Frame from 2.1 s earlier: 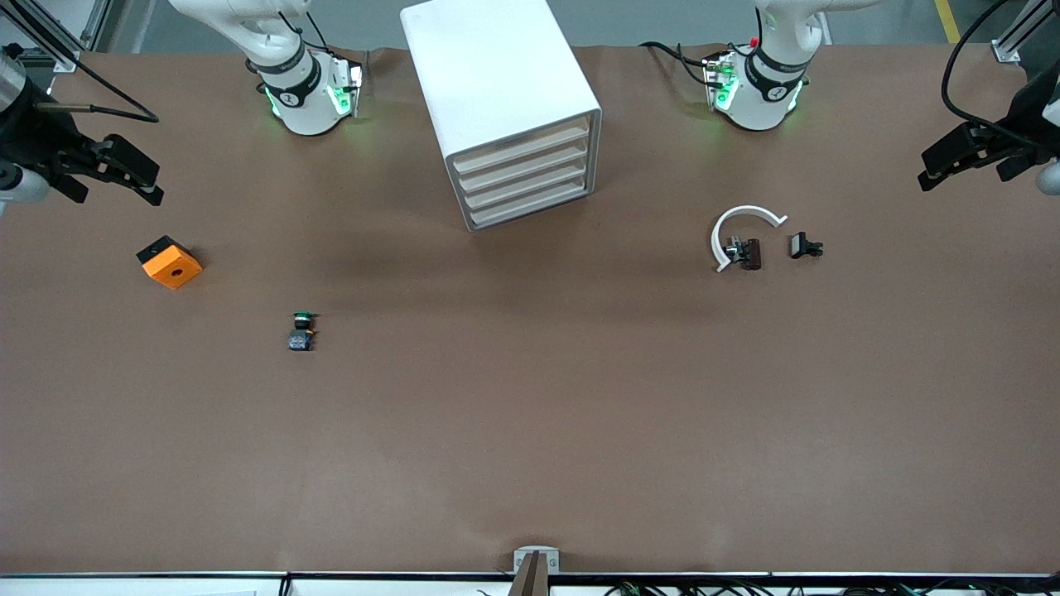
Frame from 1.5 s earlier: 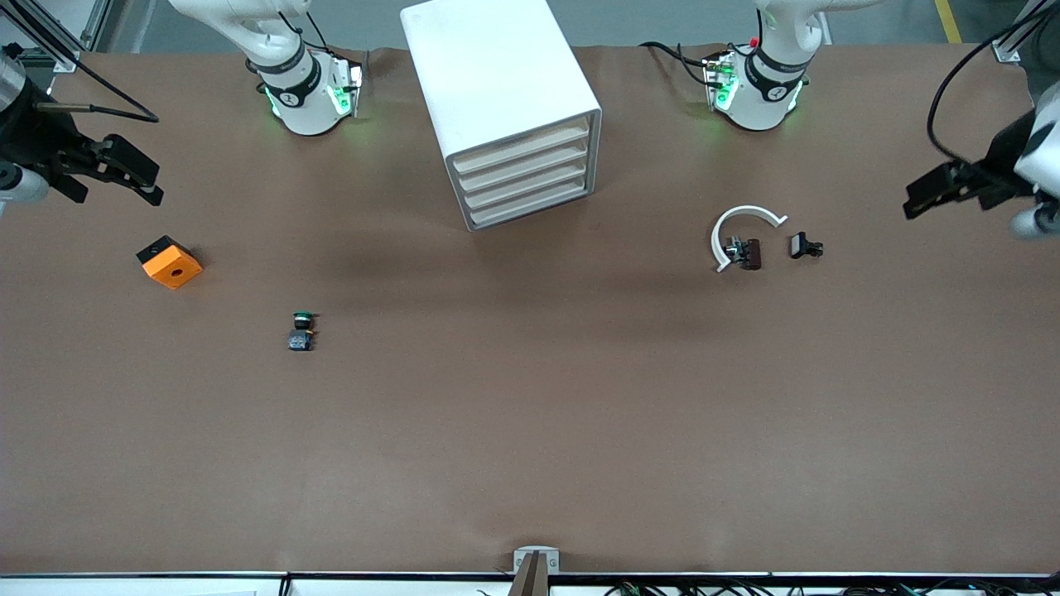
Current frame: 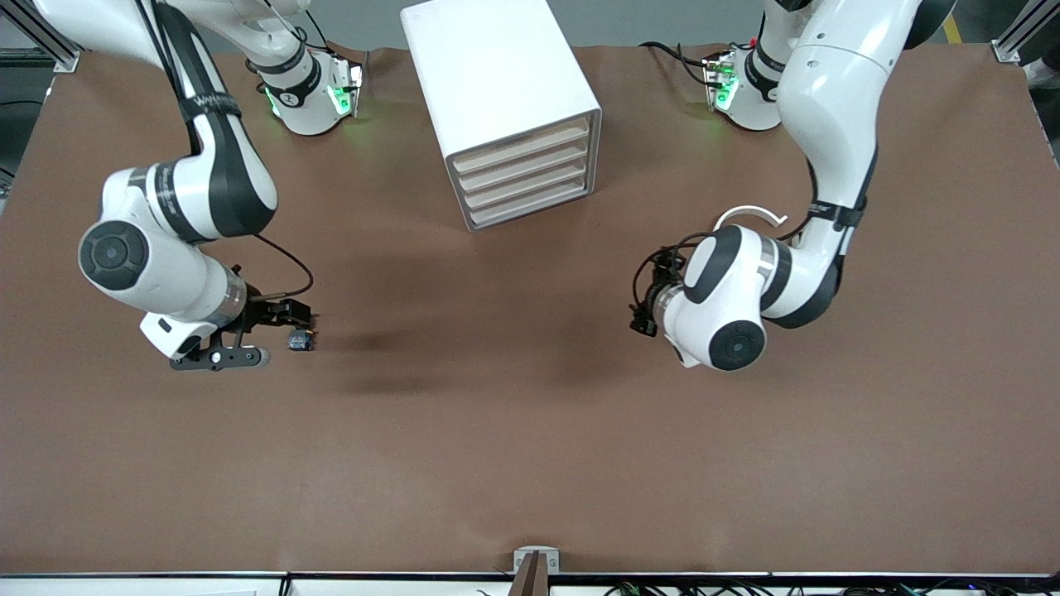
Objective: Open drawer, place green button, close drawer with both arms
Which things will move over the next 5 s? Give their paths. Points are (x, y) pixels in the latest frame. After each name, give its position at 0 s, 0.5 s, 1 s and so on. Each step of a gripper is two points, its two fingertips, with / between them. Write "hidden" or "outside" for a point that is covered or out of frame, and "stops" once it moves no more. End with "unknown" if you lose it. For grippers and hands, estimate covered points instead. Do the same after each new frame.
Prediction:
green push button: (301, 331) (301, 331) (301, 331) (301, 331) (301, 331) (301, 331) (299, 325) (319, 304) (403, 260) (478, 233) (528, 221)
white drawer: (515, 166) (515, 166) (515, 166) (515, 166) (515, 166) (516, 167) (528, 191) (541, 212) stops
robot's left gripper: (635, 305)/(652, 261) (574, 262)/(573, 220) (544, 219)/(541, 194) (537, 205)/(534, 185) (530, 188)/(525, 169) (528, 180)/(527, 176) (548, 220)/(548, 217) (559, 242)/(559, 239) (575, 276)/(574, 256) (622, 321)/(625, 274) (729, 351)/(741, 297)
robot's right gripper: (249, 327)/(301, 323) (260, 345)/(307, 343) (277, 346)/(321, 342) (278, 347)/(321, 344) (277, 344)/(319, 342) (288, 344)/(315, 342) (293, 344)/(312, 342) (299, 319)/(320, 319) (389, 270)/(409, 278) (480, 225)/(495, 240) (515, 217)/(524, 235)

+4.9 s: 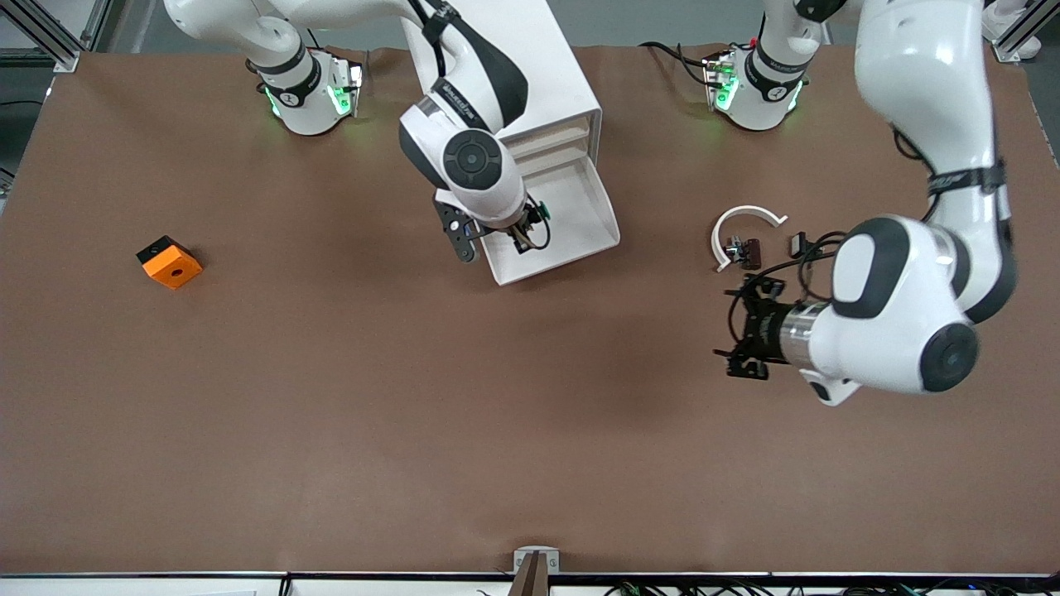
robot's left gripper: (717, 349)/(727, 295) (787, 343)/(824, 297) (798, 329)/(851, 301) (809, 325)/(865, 300) (814, 308)/(872, 283) (828, 297)/(885, 271) (784, 298)/(841, 276) (709, 303)/(763, 288) (641, 308)/(690, 298) (577, 296)/(621, 290) (544, 273)/(585, 266)
robot's right gripper: (511, 217)/(520, 236) (526, 219)/(533, 237) (525, 224)/(533, 241) (524, 219)/(536, 248) (517, 204)/(535, 249) (406, 200)/(438, 249) (244, 211)/(300, 235) (163, 221)/(226, 228) (93, 211)/(161, 211) (26, 202)/(96, 209) (22, 201)/(92, 208)

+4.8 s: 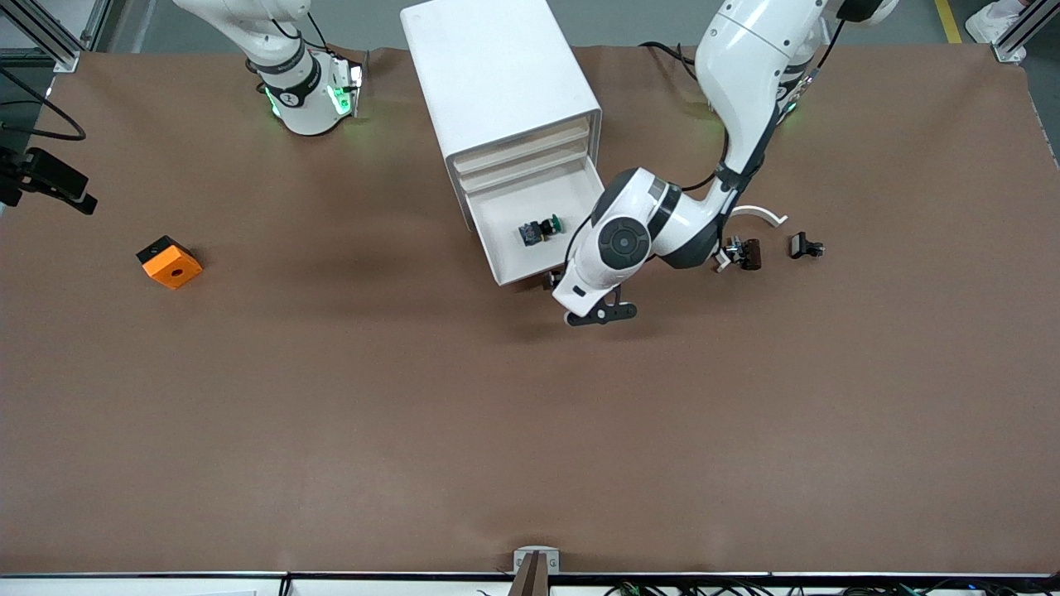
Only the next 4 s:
green push button: (538, 230) (526, 203) hidden hidden hidden hidden hidden hidden hidden
white drawer: (543, 220) (528, 192) (515, 167) stops
robot's left gripper: (555, 284)/(597, 278) (529, 252)/(570, 245) (509, 221)/(549, 212) (504, 213)/(543, 202) (552, 298)/(591, 276) (699, 377)/(740, 356) (819, 355)/(877, 340) (904, 278)/(973, 267) (894, 204)/(965, 196)
robot's right gripper: (21, 200)/(91, 208) (19, 201)/(90, 209) (20, 203)/(91, 210) (22, 204)/(93, 210) (42, 208)/(112, 213) (58, 212)/(127, 215) (50, 212)/(119, 215) stops

